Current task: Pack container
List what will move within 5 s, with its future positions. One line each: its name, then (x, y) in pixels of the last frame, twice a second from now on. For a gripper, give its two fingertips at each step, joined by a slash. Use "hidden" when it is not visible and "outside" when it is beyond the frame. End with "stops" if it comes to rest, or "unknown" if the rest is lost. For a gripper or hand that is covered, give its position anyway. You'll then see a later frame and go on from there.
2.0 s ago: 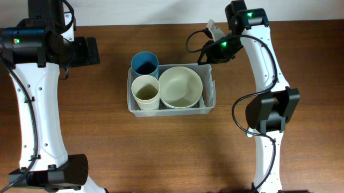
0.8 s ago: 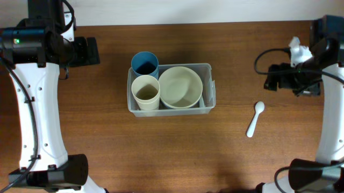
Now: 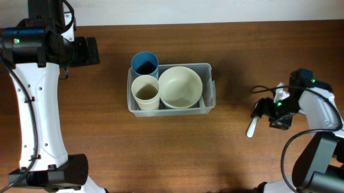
white plastic spoon: (255, 118) (254, 118) (254, 118) (255, 119) (253, 107) (251, 94) (235, 75) (205, 77) (205, 82) (203, 91) (203, 92)
robot's right gripper: (251, 117)/(267, 125) (237, 128)/(251, 134) (244, 126)/(255, 131) (250, 127)/(253, 128) (250, 128)/(252, 129) (249, 107)/(252, 108) (231, 85)/(234, 85) (204, 88)/(206, 87) (204, 92)/(206, 92) (201, 91)/(211, 91) (221, 75)/(237, 76)

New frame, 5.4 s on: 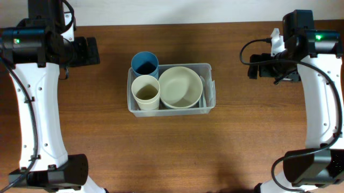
robot's left gripper: (59, 60)/(94, 55) (59, 60)/(94, 55) (59, 60)/(94, 55) (59, 60)/(93, 55) (59, 60)/(93, 55) (59, 60)/(93, 55) (59, 60)/(93, 55) (59, 60)/(93, 55) (59, 60)/(93, 55) (59, 60)/(93, 55) (61, 28)/(95, 23)
robot's right gripper: (249, 74)/(278, 77) (251, 75)/(282, 77) (254, 72)/(284, 73) (273, 73)/(310, 74) (247, 109)/(278, 107) (243, 115)/(273, 112) (240, 119)/(268, 116) stops

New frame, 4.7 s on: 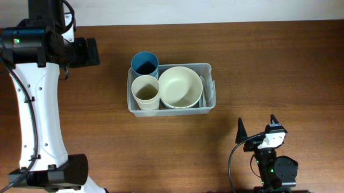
robot's left gripper: (59, 61)/(94, 56) (47, 1)/outside (69, 53)/(106, 57) (93, 103)/(122, 107) (100, 118)/(127, 122) (97, 120)/(125, 124) stops

